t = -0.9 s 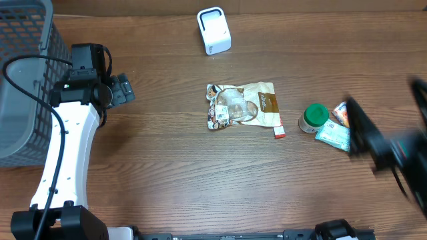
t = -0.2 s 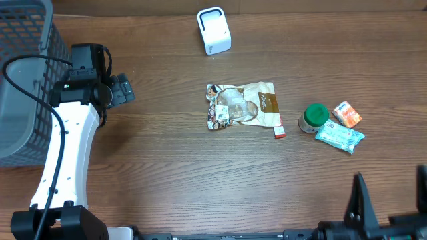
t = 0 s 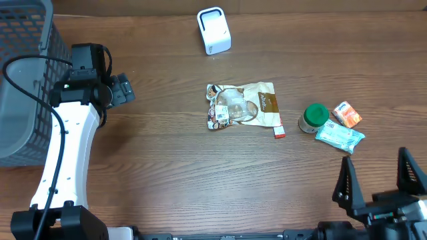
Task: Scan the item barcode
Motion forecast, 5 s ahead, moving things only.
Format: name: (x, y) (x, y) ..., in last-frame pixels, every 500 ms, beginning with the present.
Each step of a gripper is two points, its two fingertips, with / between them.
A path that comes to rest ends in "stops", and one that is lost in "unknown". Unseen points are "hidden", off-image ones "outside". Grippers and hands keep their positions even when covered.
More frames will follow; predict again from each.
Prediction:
robot's left gripper: (91, 103)/(124, 90) (91, 103)/(124, 90) (91, 103)/(124, 90) (91, 103)/(124, 90) (91, 103)/(124, 90) (91, 103)/(124, 90) (88, 102)/(123, 88) (57, 107)/(99, 89) (73, 156)/(113, 139) (66, 137)/(108, 130) (86, 131)/(125, 129)
robot's right gripper: (339, 164)/(394, 155) (324, 138)/(368, 128) (308, 134)/(344, 126) (295, 139)/(327, 133) (296, 139)/(331, 132) stops

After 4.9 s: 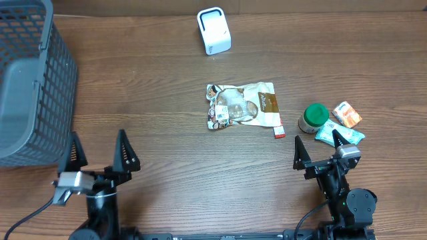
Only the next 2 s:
robot's left gripper: (80, 131)/(120, 130) (106, 138)/(140, 135) (109, 141)/(144, 139) stops

